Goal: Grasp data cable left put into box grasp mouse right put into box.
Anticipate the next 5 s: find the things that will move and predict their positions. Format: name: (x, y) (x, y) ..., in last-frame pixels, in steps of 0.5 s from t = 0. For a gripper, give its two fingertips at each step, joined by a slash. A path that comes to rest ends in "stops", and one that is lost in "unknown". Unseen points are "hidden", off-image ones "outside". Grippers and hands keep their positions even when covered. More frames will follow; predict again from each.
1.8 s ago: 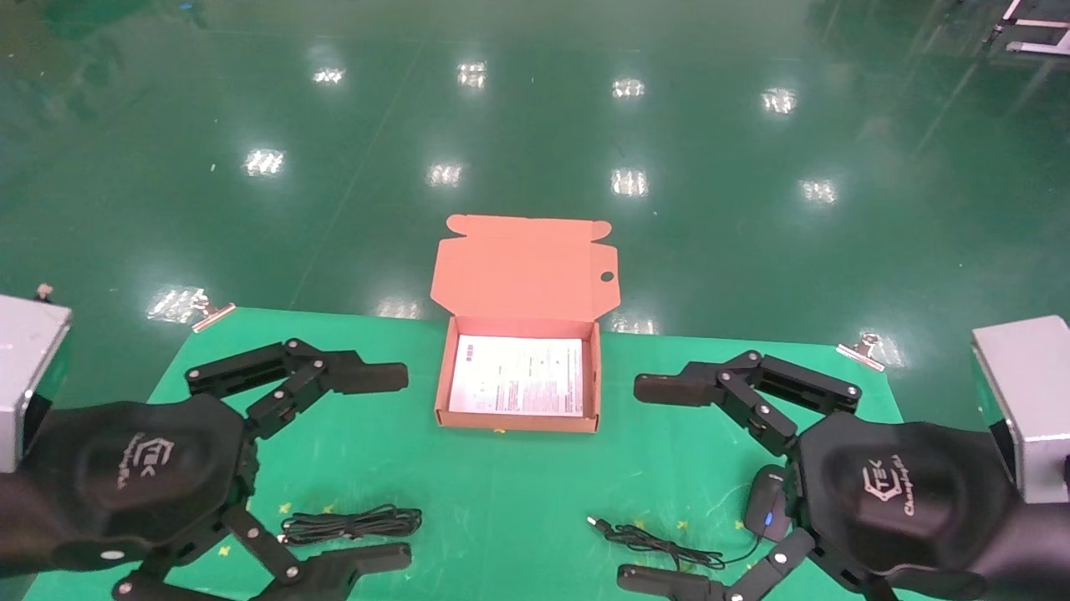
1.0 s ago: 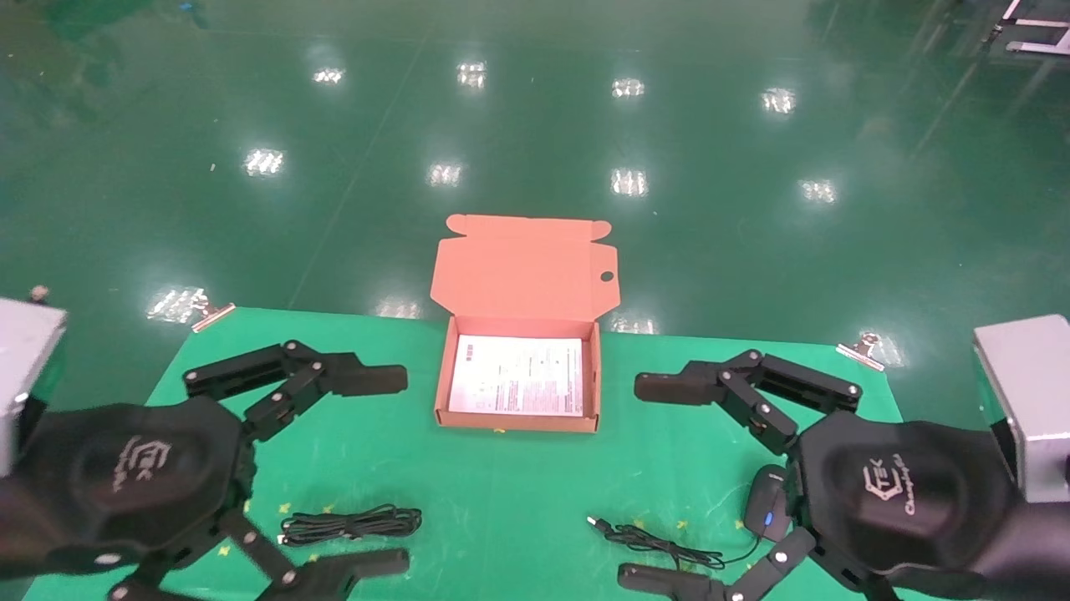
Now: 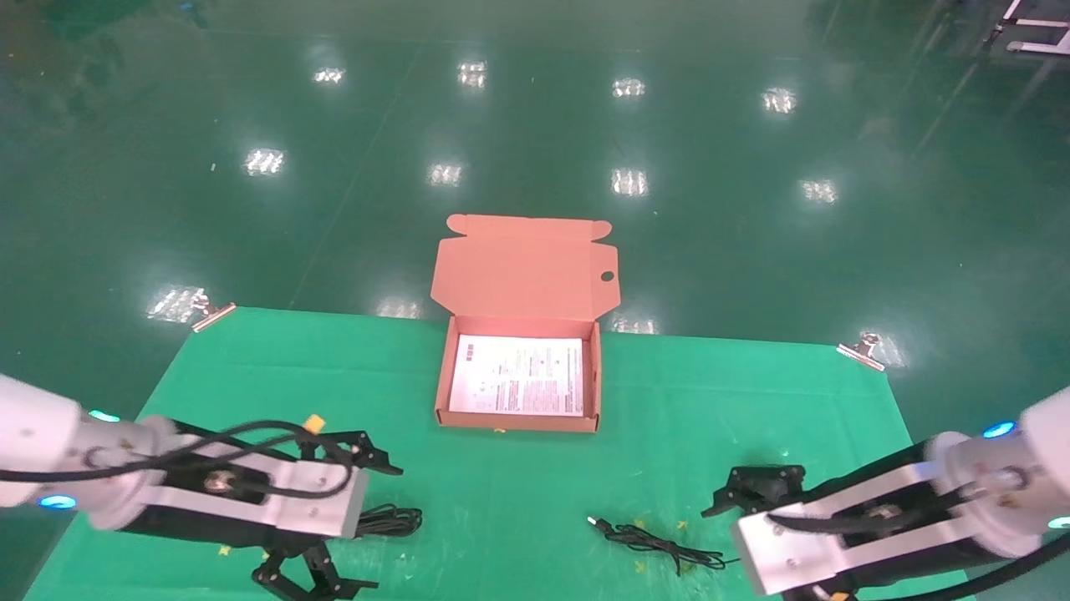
bundled black data cable: (351, 524) (351, 524) (351, 524) (351, 524) (351, 524) (351, 524) (352, 523) (347, 517) (352, 421) (371, 297) (385, 214)
black wired mouse: (771, 502) (771, 502) (771, 502) (771, 502) (771, 502) (771, 502) (771, 502) (764, 496) (679, 391) (608, 289) (560, 203)
robot's left gripper: (375, 590)/(398, 499) (341, 596)/(361, 518) (352, 587)/(357, 517) (358, 570)/(355, 507) (349, 563)/(347, 503) (352, 558)/(350, 510) (355, 546)/(354, 524) (354, 530)/(353, 520) (357, 424)/(357, 415) (376, 313)/(376, 304) (381, 233)/(380, 224)
robot's right gripper: outside/(708, 537) outside/(719, 538) outside/(694, 541) (698, 599)/(683, 530) (698, 594)/(685, 527) (695, 589)/(684, 534) (689, 575)/(684, 550) (682, 535)/(680, 529) (670, 350)/(670, 346) (600, 201)/(600, 196) (540, 110)/(540, 105)

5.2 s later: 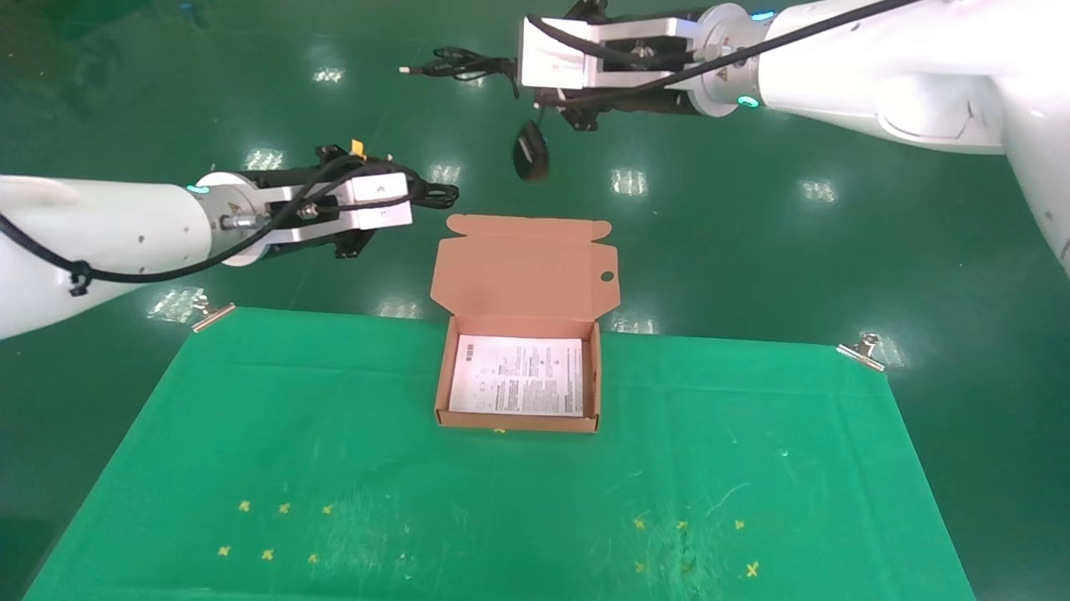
bundled black data cable: (385, 194) (356, 227) (296, 269) (297, 268) (298, 267) (298, 267) (300, 269) (312, 277) (386, 315) (473, 346) (511, 363)
black wired mouse: (530, 152) (558, 239) (557, 312) (526, 341) (506, 362) (494, 379) (501, 388) stops
robot's left gripper: (380, 217)/(379, 208) (350, 245)/(349, 235) (298, 279)/(297, 270) (293, 282)/(292, 274) (293, 282)/(292, 274) (293, 282)/(292, 274) (293, 282)/(292, 274) (307, 291)/(306, 283) (391, 322)/(391, 314) (478, 349)/(478, 342) (519, 375)/(519, 368)
robot's right gripper: (529, 90)/(529, 85) (531, 140)/(531, 135) (525, 219)/(525, 215) (502, 271)/(502, 267) (477, 303)/(477, 299) (493, 330)/(494, 326) (528, 359)/(529, 355) (530, 362)/(532, 355) (586, 324)/(595, 297) (672, 334)/(690, 281) (734, 358)/(755, 289)

